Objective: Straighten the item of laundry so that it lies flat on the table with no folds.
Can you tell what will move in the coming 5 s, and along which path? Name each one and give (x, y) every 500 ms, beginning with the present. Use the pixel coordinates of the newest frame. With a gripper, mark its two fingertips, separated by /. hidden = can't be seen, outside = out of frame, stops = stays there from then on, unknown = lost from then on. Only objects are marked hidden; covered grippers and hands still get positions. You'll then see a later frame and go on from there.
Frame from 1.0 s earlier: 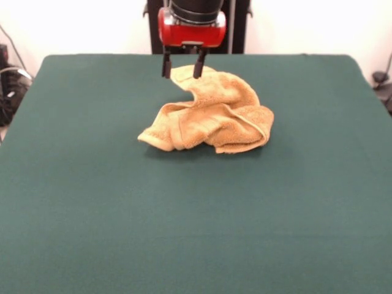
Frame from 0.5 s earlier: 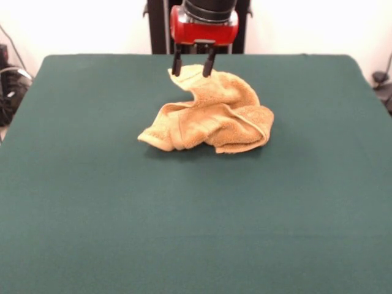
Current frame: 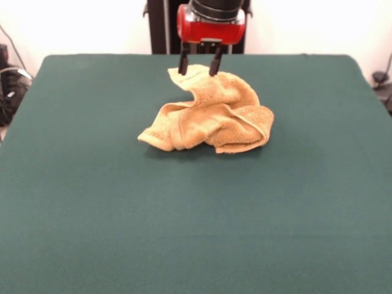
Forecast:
gripper: (211, 76)/(189, 75) (209, 75)/(186, 74) (207, 74)/(184, 72) (212, 73)/(190, 72) (221, 75)/(198, 73) (218, 75)/(196, 73) (205, 74)/(182, 72) (200, 73)/(176, 70) (200, 72)/(177, 69) (201, 70)/(178, 68) (215, 70)/(192, 68)

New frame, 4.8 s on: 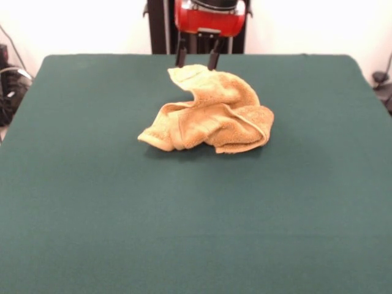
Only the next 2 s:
gripper: (210, 70)/(187, 68) (224, 71)/(201, 68) (224, 71)/(201, 69) (215, 74)/(192, 71) (205, 80)/(182, 76)

